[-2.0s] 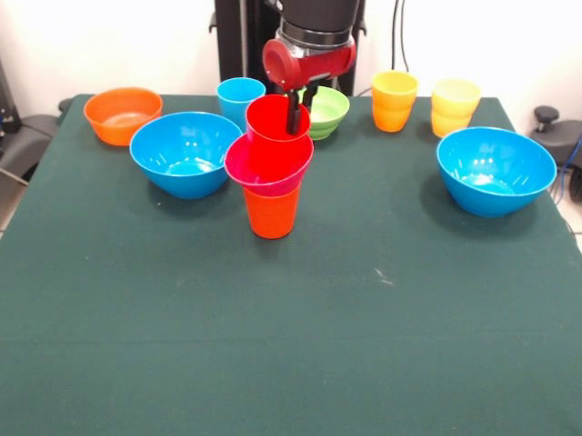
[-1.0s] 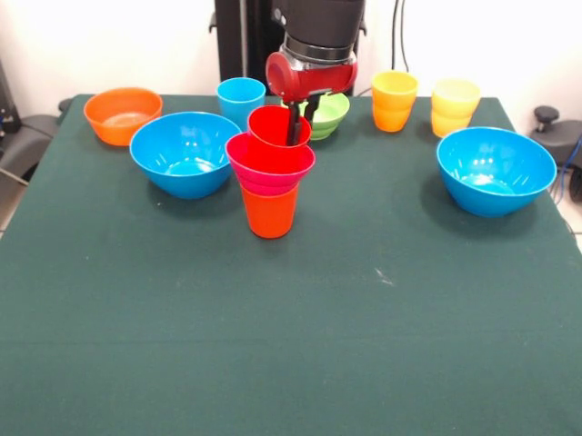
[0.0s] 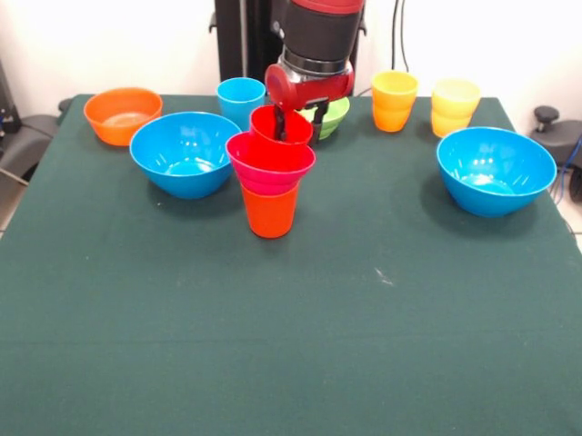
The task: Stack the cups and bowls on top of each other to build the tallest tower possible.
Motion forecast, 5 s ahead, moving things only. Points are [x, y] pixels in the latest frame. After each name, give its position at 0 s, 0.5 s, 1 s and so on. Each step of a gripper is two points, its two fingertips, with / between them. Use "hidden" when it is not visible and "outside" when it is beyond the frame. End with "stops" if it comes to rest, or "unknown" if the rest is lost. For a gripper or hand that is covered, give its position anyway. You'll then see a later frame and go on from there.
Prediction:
red cup: [279, 142] [276, 135] [275, 138] [271, 142] [267, 143] [278, 144] stops
gripper: [311, 147]/[287, 153] [305, 145]/[280, 151] [300, 142]/[275, 147] [297, 136]/[271, 140] [294, 124]/[266, 128] [291, 106]/[262, 108] [290, 88]/[260, 89] [307, 72]/[277, 72] [328, 63]/[297, 63] [332, 59]/[301, 60] [337, 62]/[307, 64]

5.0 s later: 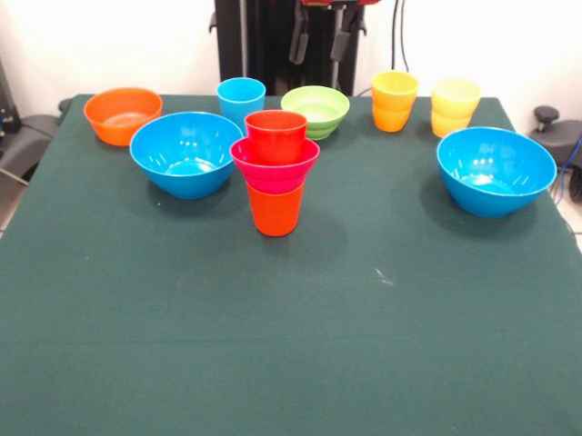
gripper: [336, 60]/[306, 62] [337, 69]/[308, 73] [336, 76]/[307, 82] [353, 88]/[326, 96] [370, 95]/[346, 104] [369, 96]/[345, 105] [361, 93]/[337, 102] [349, 92]/[326, 100] [344, 93]/[321, 101] [345, 97]/[323, 106] [347, 107]/[325, 116]

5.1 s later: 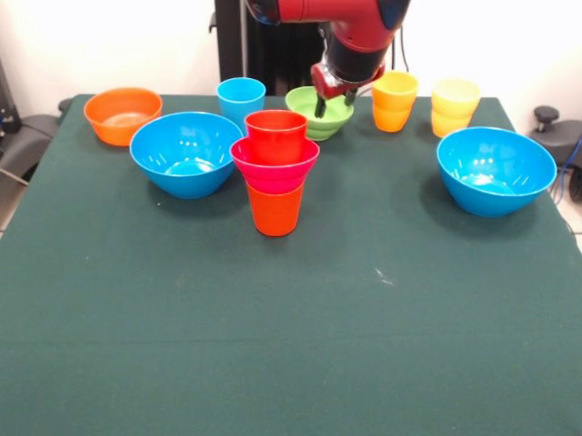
gripper: [348, 106]/[326, 115] [350, 102]/[329, 111] [351, 102]/[330, 111] [352, 101]/[331, 111] [353, 101]/[332, 111] [353, 101]/[332, 111] [352, 101]/[331, 111] [353, 101]/[331, 111] [355, 101]/[334, 110] [359, 98]/[338, 108] [363, 99]/[341, 109]

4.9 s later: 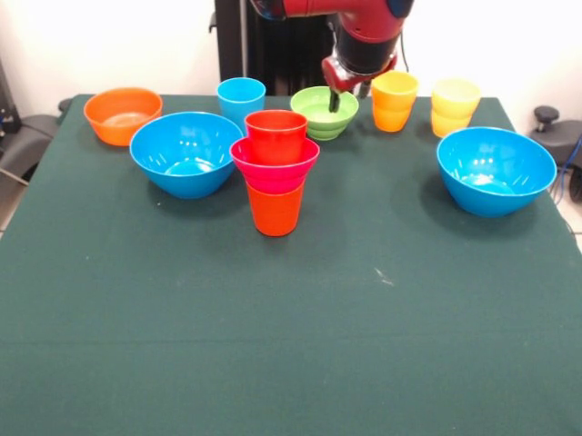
green bowl: [325, 113] [326, 112] [336, 106] [332, 104] [330, 104] [323, 108] [309, 112] [294, 108] [287, 104] [277, 85] [262, 64]
gripper: [362, 99]/[341, 109] [364, 99]/[344, 109] [366, 96]/[346, 107] [360, 97]/[354, 100] [360, 97]/[354, 100] [357, 96]/[353, 99] [332, 91]/[332, 91] [316, 84]/[316, 84] [313, 79]/[313, 79] [306, 64]/[306, 64] [292, 42]/[292, 42]

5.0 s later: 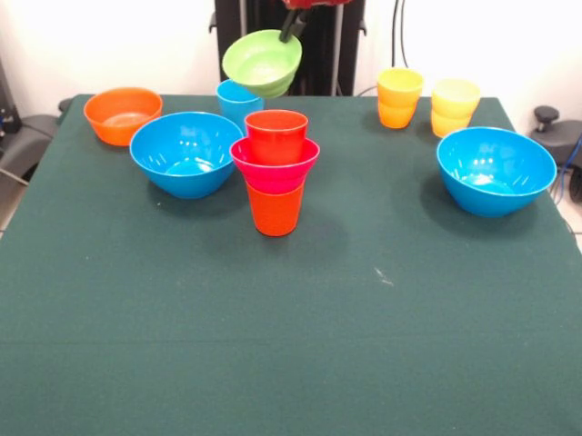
green bowl: [262, 64] [251, 47] [253, 35] [261, 21] [256, 16] [255, 30] [256, 47] [258, 59] [268, 68] [274, 69] [273, 70]
gripper: [292, 42]/[292, 42] [280, 25]/[280, 25] [288, 11]/[288, 11] outside outside [298, 4]/[298, 4] [299, 22]/[299, 22] [300, 34]/[300, 34] [307, 41]/[307, 41] [318, 43]/[318, 43] [317, 43]/[317, 43]

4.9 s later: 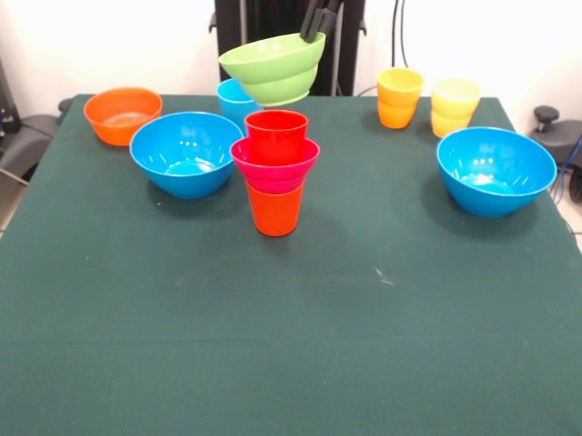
green bowl: [273, 69] [272, 72] [271, 93] [272, 103] [266, 100] [267, 96] [277, 90] [273, 83] [261, 78] [260, 82] [269, 86]
gripper: [317, 43]/[317, 43] [316, 47]/[316, 47] [314, 67]/[314, 67] [315, 77]/[315, 77] [309, 76]/[309, 76] [309, 70]/[309, 70] [322, 65]/[322, 65] [317, 61]/[317, 61] [301, 55]/[301, 55] [301, 62]/[301, 62] [312, 65]/[312, 65]

